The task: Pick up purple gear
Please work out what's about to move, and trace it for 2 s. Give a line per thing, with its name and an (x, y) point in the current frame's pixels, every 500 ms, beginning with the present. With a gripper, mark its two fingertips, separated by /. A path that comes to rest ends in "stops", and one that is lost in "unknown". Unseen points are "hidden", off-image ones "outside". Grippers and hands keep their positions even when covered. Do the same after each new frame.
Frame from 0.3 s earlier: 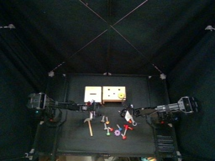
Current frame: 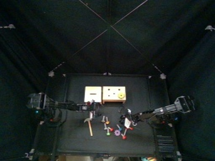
robot's right gripper: (118, 123)/(119, 118) (116, 133)/(117, 127) (116, 137)/(117, 129) (116, 138)/(117, 130) (116, 138)/(117, 131)

